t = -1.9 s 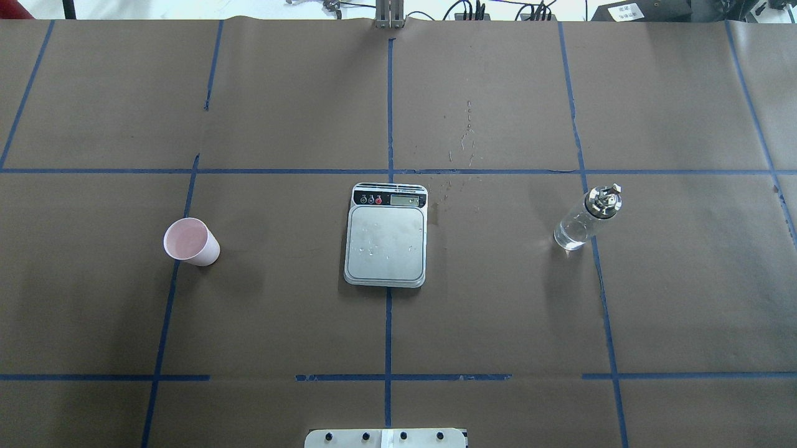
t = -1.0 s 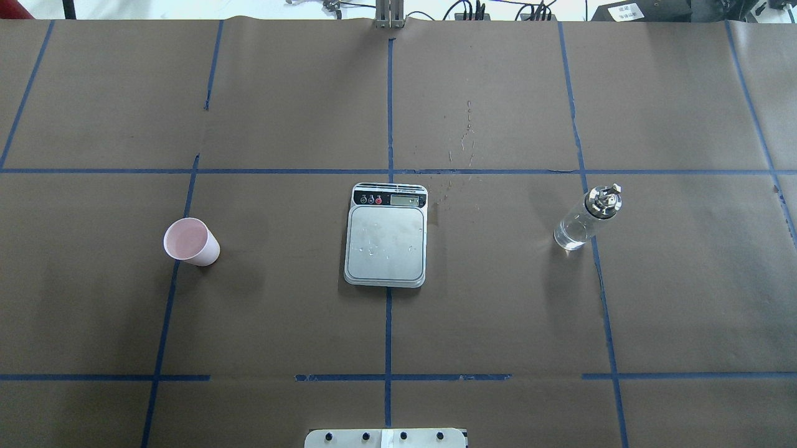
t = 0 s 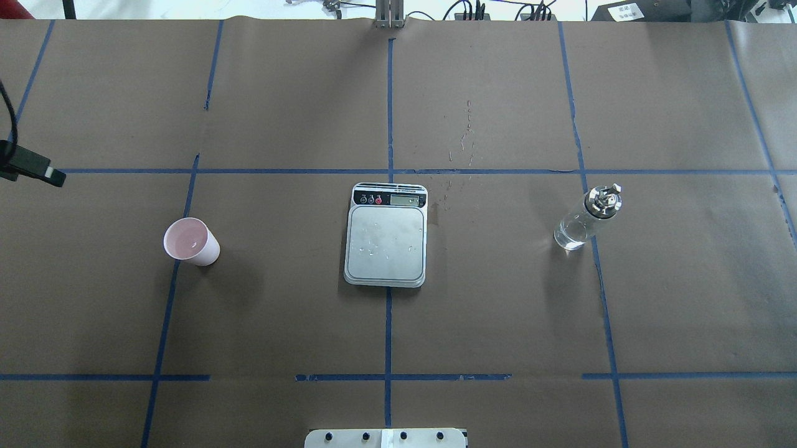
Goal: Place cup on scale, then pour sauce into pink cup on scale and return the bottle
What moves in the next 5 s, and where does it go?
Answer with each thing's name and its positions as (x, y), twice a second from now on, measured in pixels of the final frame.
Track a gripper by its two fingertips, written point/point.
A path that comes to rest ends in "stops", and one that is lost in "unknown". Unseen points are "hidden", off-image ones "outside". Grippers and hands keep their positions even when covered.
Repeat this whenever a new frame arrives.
pink cup: (192, 243) (192, 243) (192, 243) (192, 243) (205, 235) (237, 216) (278, 211) (329, 219) (379, 228) (383, 224) (387, 220)
robot's left gripper: (19, 177)/(61, 182) (91, 215)/(136, 217) (125, 223)/(167, 226) (144, 240)/(183, 243) (167, 247)/(178, 248) (191, 231)/(192, 231) (277, 207)/(279, 206) (342, 221)/(344, 221) (357, 231)/(359, 230) (361, 228)/(363, 228) (364, 225)/(372, 223)
robot's right gripper: outside (793, 147)/outside (787, 149)/outside (785, 150)/outside (779, 153)/outside (777, 151)/outside (765, 145)/outside (753, 147)/(794, 143) (749, 150)/(789, 145) stops

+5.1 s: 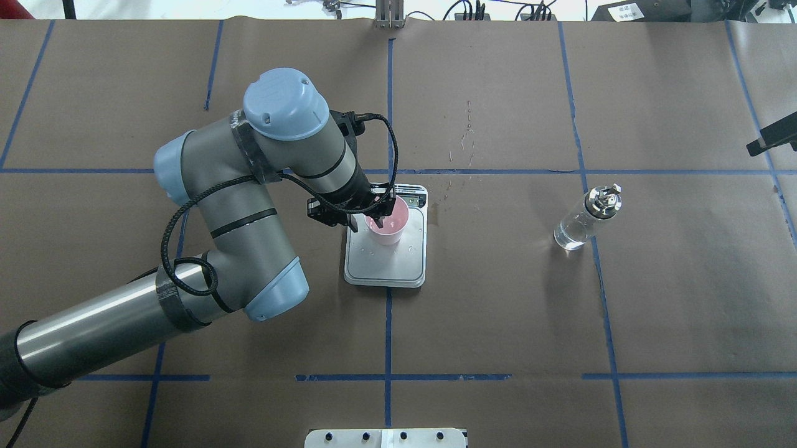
robot's left gripper: (360, 225)/(375, 222) (318, 230)/(369, 221) (297, 213)/(349, 203) (287, 200)/(339, 189) (262, 185)/(313, 174) (233, 176)/(284, 171) (209, 168)/(260, 167) stops
robot's right gripper: (748, 153)/(787, 149) (722, 163)/(759, 159) (643, 201)/(681, 199) (613, 247)/(655, 240) (578, 277)/(625, 268) (578, 277)/(626, 275) (579, 264)/(627, 264) (578, 257)/(626, 257) (575, 246)/(622, 246) (565, 238)/(612, 238) (568, 230)/(615, 230)

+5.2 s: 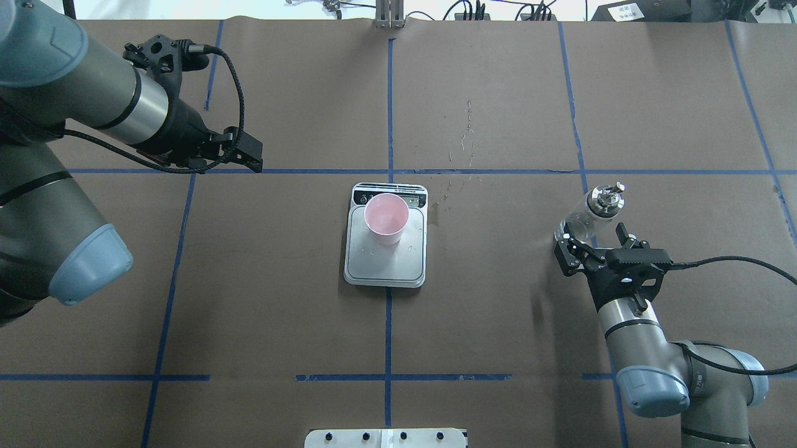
clear glass bottle with metal spout: (589, 218) (588, 218) (588, 218) (588, 218) (590, 217) (582, 207) (576, 191) (551, 190) (525, 190) (499, 189) (488, 187)
robot's left gripper: (207, 167)/(258, 166) (205, 168)/(256, 167) (204, 169)/(256, 168) (204, 168)/(255, 167) (201, 171)/(253, 169) (200, 171)/(253, 170) (198, 172)/(251, 171) (193, 169)/(246, 168) (131, 141)/(183, 151) (109, 129)/(162, 141) (106, 127)/(159, 139)
robot's right gripper: (568, 226)/(615, 226) (561, 224)/(608, 224) (560, 220)/(607, 221) (560, 216)/(607, 217) (559, 213)/(600, 213) (551, 201)/(584, 198) (538, 185)/(571, 185) (521, 179)/(557, 177) (495, 177)/(533, 169) (485, 184)/(520, 171) (482, 185)/(514, 168)

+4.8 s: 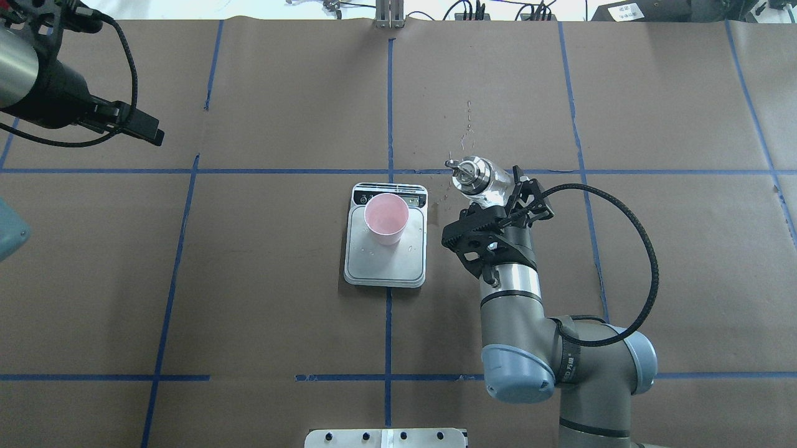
clear glass bottle with metal spout: (491, 188) (485, 186) (484, 183) (489, 183) (489, 182) (485, 177) (481, 172) stops
robot's right gripper: (481, 185)/(515, 170) (482, 185)/(511, 165) (484, 182)/(505, 159) (496, 181)/(507, 156) (497, 178)/(502, 153) (494, 173)/(495, 148) (493, 167)/(490, 143) stops

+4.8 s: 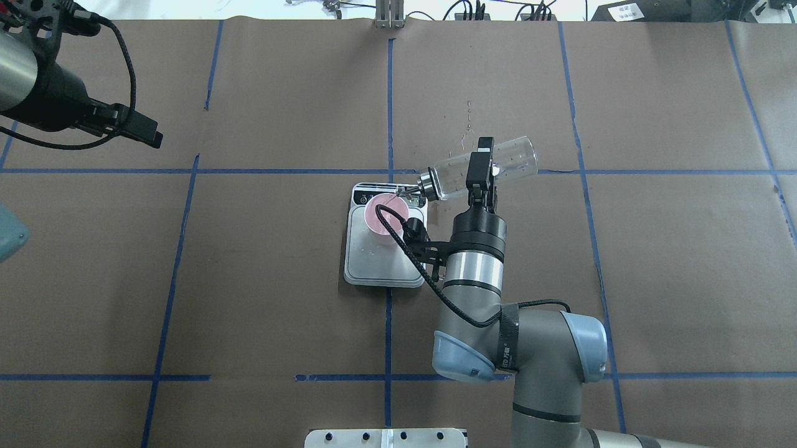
clear glass bottle with metal spout: (479, 169) (478, 175) (474, 182) (482, 190) (542, 191) (588, 202) (600, 207) stops
robot's right gripper: (490, 163)/(486, 139) (486, 169)/(492, 145) (475, 179)/(497, 159) (468, 190)/(502, 178) (516, 188)/(552, 184) (560, 199)/(593, 200) (569, 205)/(601, 206) (571, 205)/(603, 207) (576, 205)/(608, 207) (576, 205)/(611, 206) (573, 205)/(619, 207)

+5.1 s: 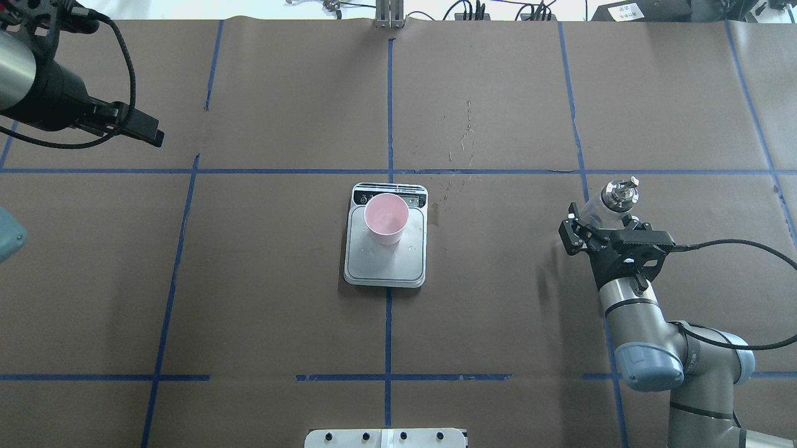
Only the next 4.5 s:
robot's left gripper: (105, 130)/(159, 140) (106, 130)/(159, 139) (106, 131)/(160, 140) (104, 132)/(159, 141) (104, 133)/(158, 141) (104, 134)/(158, 143) (98, 128)/(152, 138) (39, 91)/(93, 107) outside outside
robot's right gripper: (572, 207)/(619, 209) (578, 228)/(624, 229) (578, 257)/(624, 254) (626, 280)/(670, 274) (673, 278)/(717, 271) (698, 251)/(742, 244) (732, 193)/(776, 186) (792, 123)/outside outside outside

